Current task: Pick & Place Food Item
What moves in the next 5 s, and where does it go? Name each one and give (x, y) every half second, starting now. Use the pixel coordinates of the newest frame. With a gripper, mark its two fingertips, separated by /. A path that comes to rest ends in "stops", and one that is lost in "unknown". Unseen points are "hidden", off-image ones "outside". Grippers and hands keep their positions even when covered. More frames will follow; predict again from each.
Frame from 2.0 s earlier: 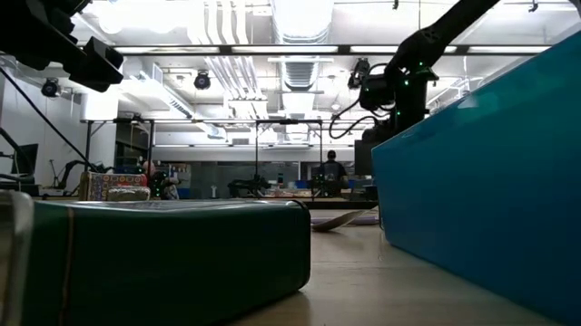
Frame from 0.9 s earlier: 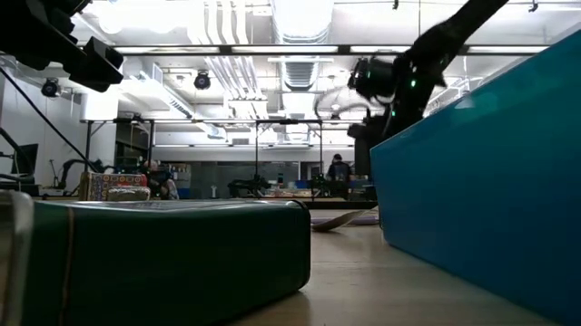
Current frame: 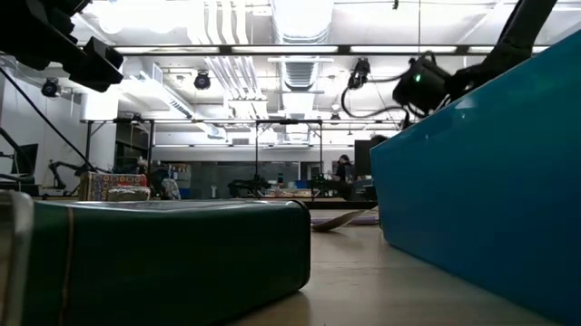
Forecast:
snack in clear wrapper: (389, 215) (389, 215) (389, 215) (381, 214) (360, 211) (351, 211) (350, 211) (352, 211) (351, 211) (350, 210) (349, 205)
robot's right gripper: (384, 193)/(402, 198) (382, 205)/(401, 210) (378, 204)/(396, 208) (372, 210)/(390, 217) (360, 214)/(377, 225) (353, 211)/(370, 224) (338, 184)/(356, 197) (362, 200)/(385, 211) (355, 211)/(378, 222) (361, 215)/(373, 220) (368, 217)/(369, 217)

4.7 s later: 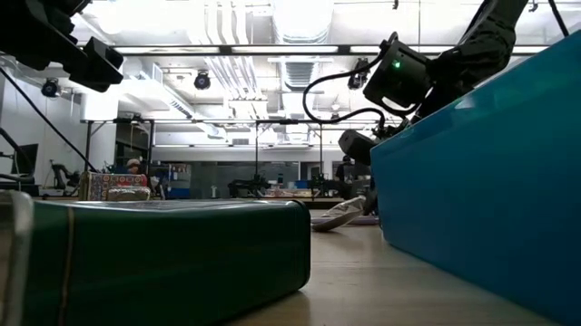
snack in clear wrapper: (350, 210) (349, 202) (348, 195) (350, 187) (389, 155) (429, 123) (461, 98) hidden hidden hidden hidden
robot's right gripper: (366, 217)/(370, 219) (369, 215)/(370, 216) (362, 190)/(363, 191) (365, 177)/(365, 178) (372, 93)/(372, 94) (478, 26)/(477, 27) (542, 85)/(541, 86) outside outside (572, 135)/(576, 171) (563, 113)/(562, 161)

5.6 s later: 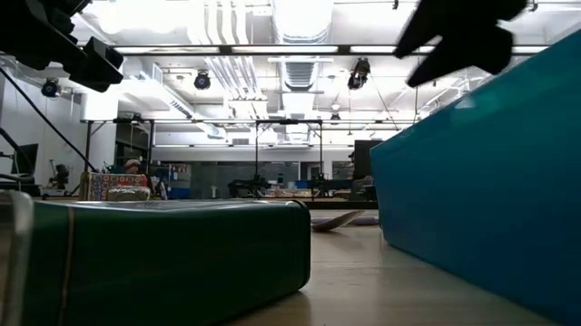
robot's right gripper: (395, 57)/(407, 83) (345, 88)/(350, 99) (322, 52)/(299, 62) (291, 37)/(265, 43) (270, 19)/(237, 26) (217, 90)/(186, 92) (196, 96)/(144, 104) (219, 114)/(155, 123) (246, 150)/(172, 147) (249, 174)/(177, 165) (151, 93)/(135, 91)

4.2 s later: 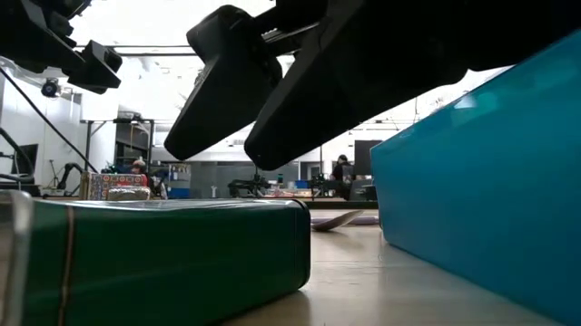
green spice tin: (153, 263) (153, 263) (153, 263) (152, 263) (148, 263) (153, 259) (228, 235) (263, 224) (274, 224) (274, 222) (271, 214)
robot's right gripper: (250, 157)/(175, 152) (193, 105)/(145, 117) (153, 70)/(136, 101) (187, 126)/(180, 142) (184, 217)/(176, 211) (204, 224)/(195, 213) (258, 220)/(251, 201) (282, 217)/(278, 199) (295, 159)/(274, 151) (308, 186)/(274, 173) (304, 230)/(272, 215)

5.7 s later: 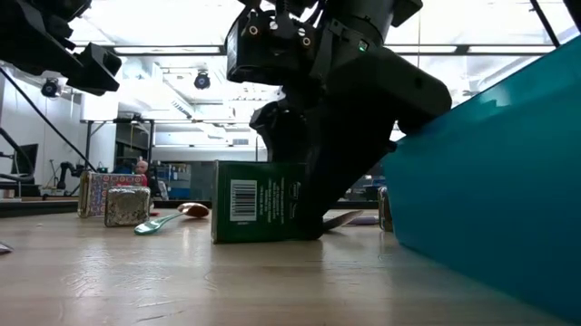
green spice tin: (268, 202) (271, 201) (271, 201) (266, 190) (261, 179) (256, 168) (308, 48) (371, 1) (444, 25) (463, 95) hidden
robot's right gripper: (299, 226)/(270, 214) (285, 219)/(275, 215) (286, 220)/(275, 214) (287, 220)/(274, 214) (287, 220)/(274, 214) (270, 188)/(259, 185) (318, 48)/(303, 61) outside outside/(443, 13) (504, 127)/(485, 130) (505, 198)/(485, 195)

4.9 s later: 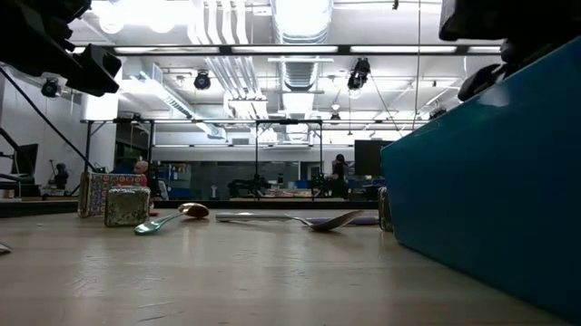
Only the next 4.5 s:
robot's right gripper: (507, 193)/(487, 190) (502, 197)/(482, 195) (499, 192)/(472, 189) (522, 178)/(470, 177) (482, 92)/(440, 115) (341, 40)/(359, 67) (309, 32)/(330, 47) (334, 41)/(341, 61) (360, 43)/(361, 64) (393, 88)/(377, 109)

